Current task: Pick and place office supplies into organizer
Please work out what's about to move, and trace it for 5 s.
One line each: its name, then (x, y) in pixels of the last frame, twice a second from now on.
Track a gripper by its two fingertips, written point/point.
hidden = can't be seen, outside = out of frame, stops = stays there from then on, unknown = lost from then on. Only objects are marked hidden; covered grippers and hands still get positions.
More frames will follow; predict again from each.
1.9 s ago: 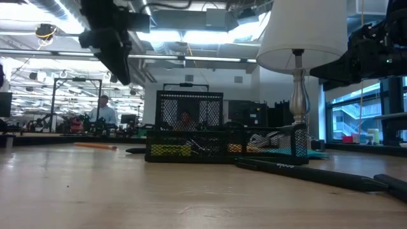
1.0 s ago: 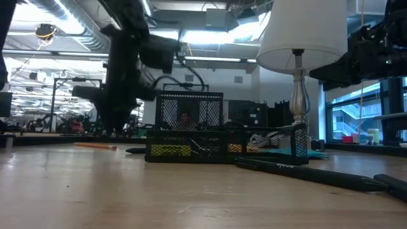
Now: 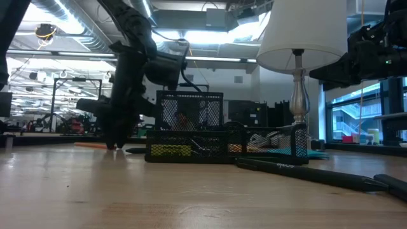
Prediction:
orange pencil: (95, 146) (91, 146) (86, 146) (92, 143) (100, 126) (128, 94) (167, 58) (199, 34) (196, 63) (192, 93) (195, 99)
robot's left gripper: (118, 150)/(110, 152) (114, 153)/(109, 154) (113, 154)/(111, 154) (116, 149)/(116, 149) (130, 121)/(130, 121) (148, 55)/(148, 55) outside outside (211, 8)/(211, 7) (215, 51)/(215, 51) (216, 58)/(216, 57)

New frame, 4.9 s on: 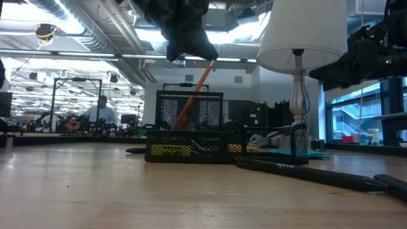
orange pencil: (193, 97) (205, 107) stops
robot's left gripper: (216, 58)/(216, 58) (215, 60)/(217, 55) (173, 57)/(174, 54) (138, 104)/(138, 105) (132, 137)/(130, 140) (134, 139)/(133, 142) (137, 120)/(136, 122) (134, 133)/(132, 135) (132, 138)/(129, 139) (137, 138)/(135, 140) (138, 138)/(136, 140)

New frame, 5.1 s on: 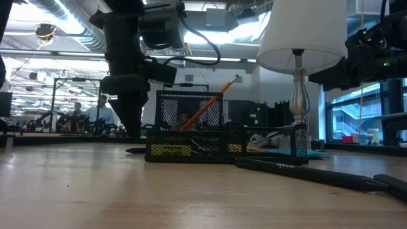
black pen: (167, 151) (167, 151) (167, 151) (167, 151) (167, 151) (167, 151) (167, 151) (168, 151) (168, 151) (145, 151) (108, 151)
black mesh desk organizer: (223, 132) (223, 132) (223, 132) (223, 132) (223, 130) (224, 129) (226, 132) (228, 133) stops
robot's left gripper: (138, 137)/(137, 140) (138, 137)/(138, 139) (137, 141)/(137, 143) (135, 149)/(135, 153) (133, 150)/(134, 153) (140, 151)/(141, 154) (144, 151)/(147, 153) (130, 152)/(133, 154) (127, 159)/(128, 161) (123, 161)/(124, 161) (96, 162)/(96, 162)

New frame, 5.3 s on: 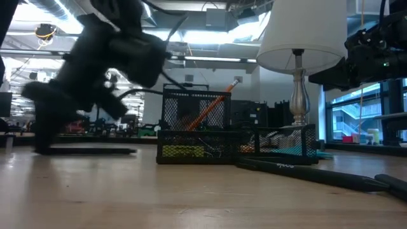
black pen: (86, 151) (61, 153) (78, 151) (129, 147) (133, 147) stops
robot's left gripper: (30, 153)/(29, 154) outside (46, 179)/(44, 179) (62, 177)/(60, 178) (69, 175)/(68, 176) (70, 175)/(68, 176) (73, 174)/(71, 175) (68, 174)/(67, 175) (61, 174)/(59, 174) stops
robot's right gripper: (308, 79)/(308, 80) (308, 79)/(308, 80) (308, 79)/(308, 80) (321, 61)/(318, 64) (330, 39)/(325, 43) (345, 15)/(337, 20) (307, 14)/(299, 21) (240, 70)/(233, 71) (221, 82)/(215, 83) (217, 86)/(205, 90) (216, 117)/(206, 110)

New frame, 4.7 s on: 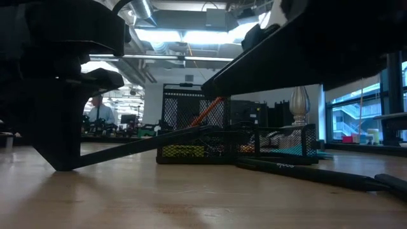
black pen: (135, 148) (135, 148) (135, 148) (135, 148) (136, 146) (158, 120) (229, 39) (228, 48) (222, 77) (222, 81) (228, 85)
robot's left gripper: (62, 173)/(60, 174) (63, 173)/(61, 173) (63, 172)/(61, 173) (66, 172)/(63, 172) (79, 166)/(69, 171) (96, 89)/(86, 89) (128, 72)/(126, 73) (142, 75)/(142, 76) (143, 76)/(143, 77) (143, 76)/(143, 77) (138, 80)/(137, 81)
robot's right gripper: (217, 86)/(204, 90) (208, 139)/(201, 127) (188, 133)/(187, 125) (186, 136)/(186, 131) (187, 135)/(186, 133) (202, 103)/(201, 103) (267, 8)/(265, 13) (255, 39)/(254, 43) (248, 57)/(246, 61) (254, 62)/(251, 64) (264, 60)/(259, 61)

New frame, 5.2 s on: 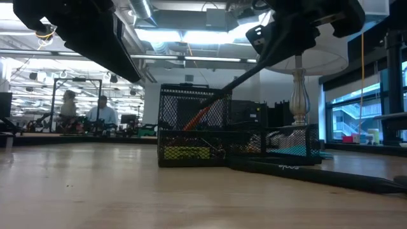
black pen: (231, 87) (223, 80) (214, 90) (207, 98) (203, 107) (203, 114) stops
robot's left gripper: (139, 80)/(138, 81) (139, 80)/(138, 81) (139, 80)/(137, 81) (136, 82)/(134, 83) (134, 83)/(132, 84) (134, 83)/(132, 84) (129, 86)/(126, 87) (125, 87)/(120, 87) (122, 88)/(117, 88) (111, 88)/(104, 87) (101, 88)/(91, 87)
robot's right gripper: (266, 64)/(261, 65) (258, 59)/(253, 60) (249, 61)/(245, 61) (233, 74)/(228, 74) (231, 75)/(221, 74) (254, 47)/(244, 50) (338, 61)/(321, 67) (354, 97)/(329, 104) (375, 51)/(352, 61) (370, 139)/(362, 139) (387, 136)/(362, 141)

